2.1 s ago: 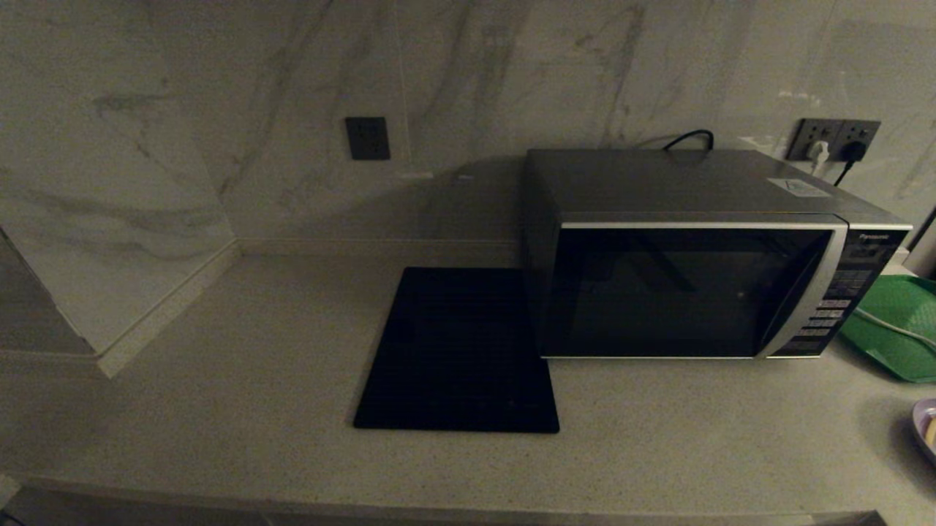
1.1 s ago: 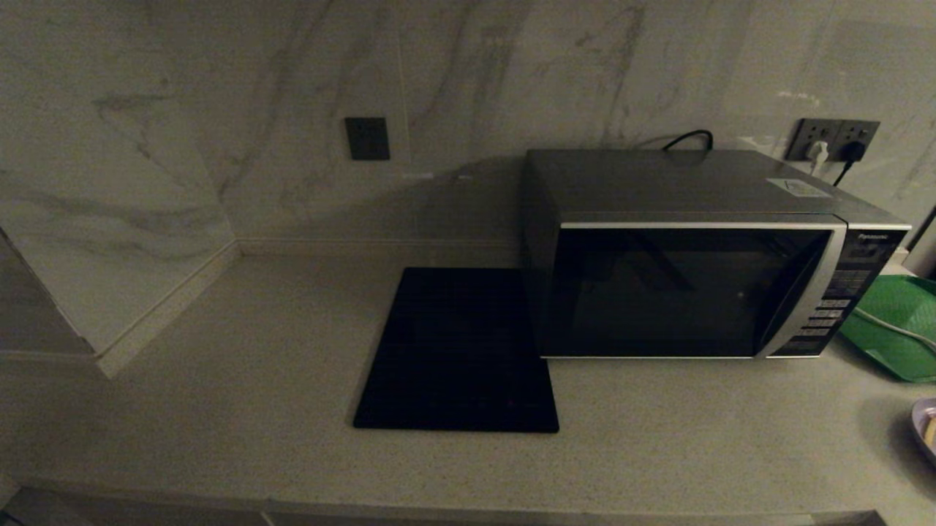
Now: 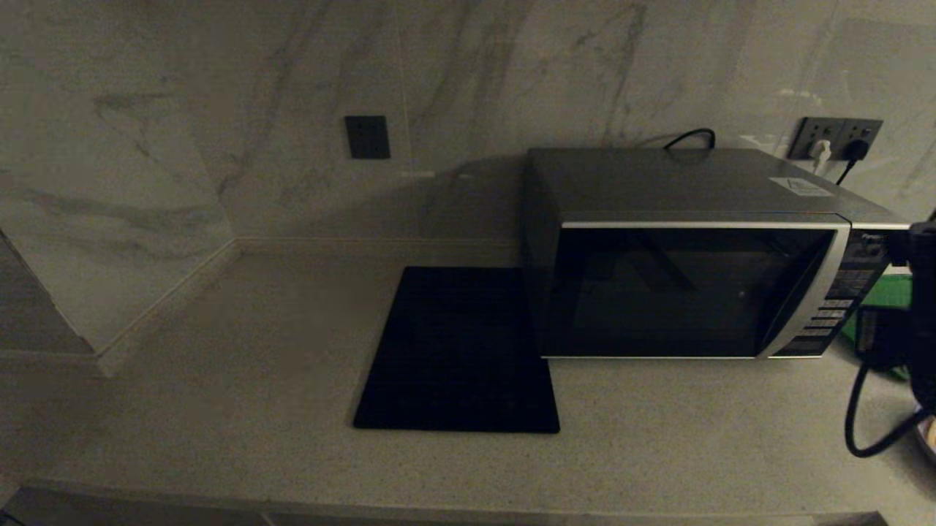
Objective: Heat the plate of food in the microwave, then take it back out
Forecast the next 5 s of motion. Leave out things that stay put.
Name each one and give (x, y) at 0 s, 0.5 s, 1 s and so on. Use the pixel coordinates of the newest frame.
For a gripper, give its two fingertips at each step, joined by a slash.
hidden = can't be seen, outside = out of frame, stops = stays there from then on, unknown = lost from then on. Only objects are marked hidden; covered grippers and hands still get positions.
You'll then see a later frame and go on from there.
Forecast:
black microwave door with silver handle: (684, 289) (684, 289) (684, 289) (684, 289) (684, 289) (684, 289) (684, 289) (684, 289) (686, 290) (693, 292) (705, 298)
robot's right gripper: (921, 320)/(924, 321) (840, 310)/(843, 310) (814, 310)/(816, 310) (795, 311)/(817, 314) (783, 298)/(849, 308) (791, 301)/(870, 316) (793, 303)/(874, 322) (796, 297)/(872, 316) (818, 306)/(839, 312) (828, 313)/(840, 316) (851, 317)/(863, 321)

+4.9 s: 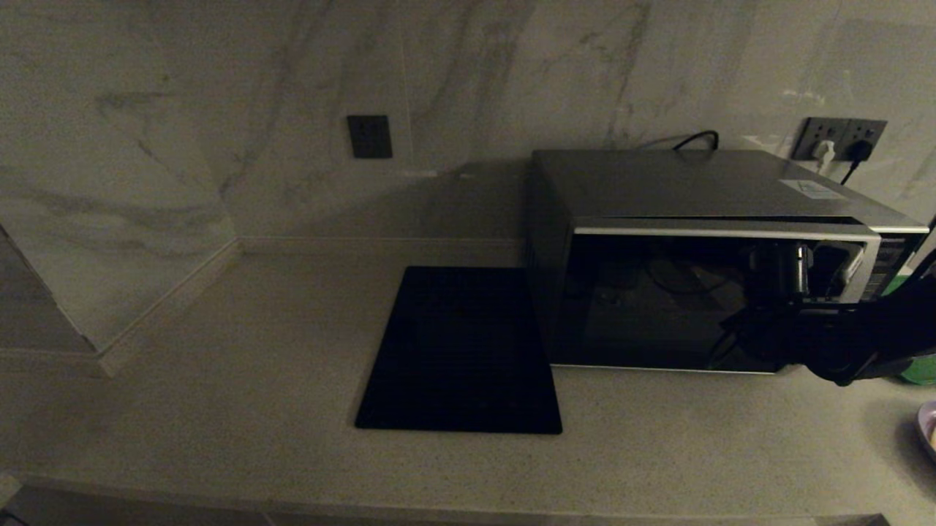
black microwave door with silver handle: (702, 297) (712, 302) (725, 314) (723, 321) (727, 329) (734, 335) (743, 342) stops
robot's right gripper: (848, 316)/(860, 320) (854, 332)/(866, 337) (860, 356)/(877, 362) (845, 372)/(868, 380) (865, 390)/(891, 398) (887, 405)/(914, 414) (906, 416)/(934, 426) (888, 410)/outside (876, 398)/outside outside outside

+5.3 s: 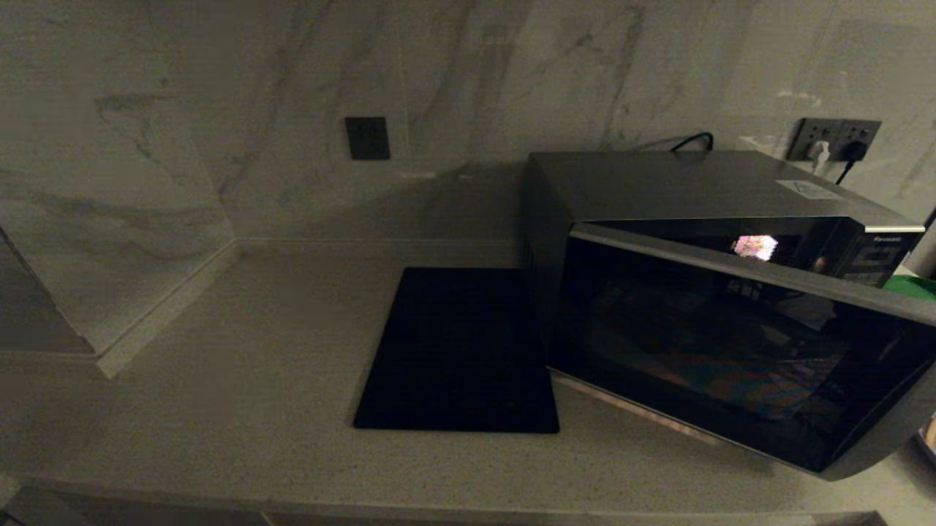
black microwave door with silver handle: (741, 342) (741, 342) (741, 342) (741, 342) (741, 342) (741, 343) (745, 362) (735, 387) (716, 395) (695, 400) (674, 405)
robot's right gripper: outside outside outside outside (918, 238)/(921, 240) (927, 295)/(930, 296) (935, 324)/outside outside outside (935, 507)/outside (798, 487)/(800, 486)

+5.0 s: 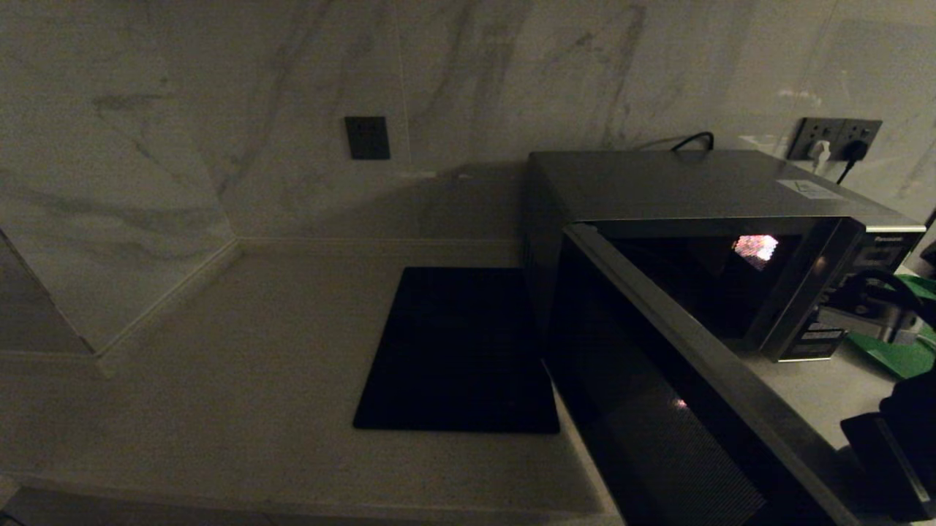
black microwave door with silver handle: (674, 405) (656, 403) (638, 402) (623, 400) stops
robot's right gripper: (798, 487)/(800, 486) (791, 483)/(793, 483) (790, 480)/(792, 480) (848, 421)/(852, 421) outside outside outside outside outside outside outside

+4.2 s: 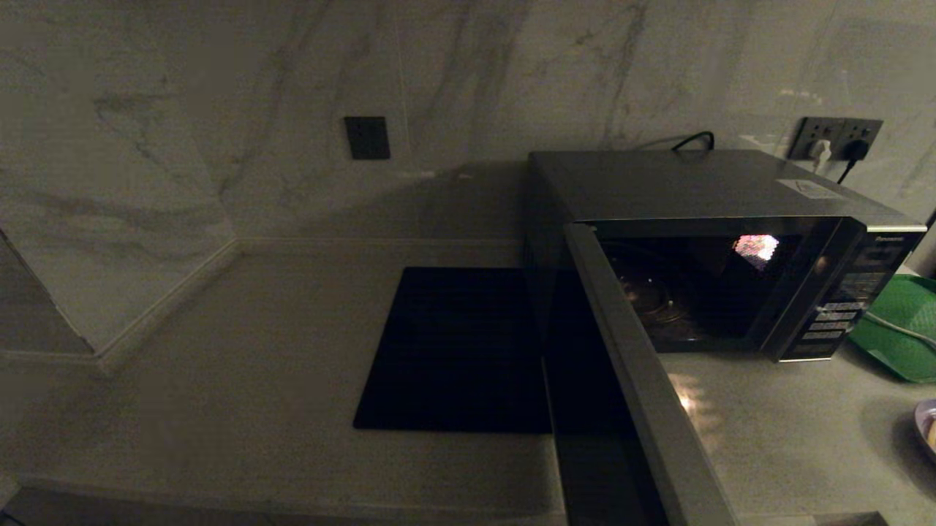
purple plate of fries: (933, 434) (933, 434) (933, 434) (933, 434) (933, 434) hidden hidden hidden (935, 432) (935, 411) (910, 394)

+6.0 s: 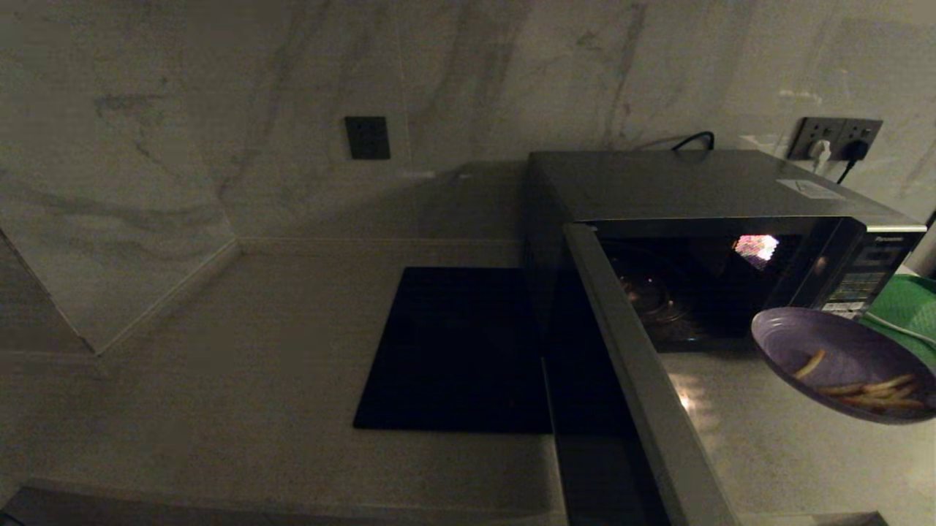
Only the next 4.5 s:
purple plate of fries: (848, 365) (773, 334) (736, 296) (707, 293) (679, 297) (665, 296) (654, 292) (648, 289) (645, 294) (642, 298)
robot's right gripper: outside (857, 379)/(859, 381) (797, 338)/(799, 339) (758, 341)/(759, 343) (733, 337)/(734, 339) (713, 336)/(715, 337) (703, 329)/(704, 331) (696, 330)/(696, 331) (693, 338)/(694, 339) (690, 336)/(691, 337)

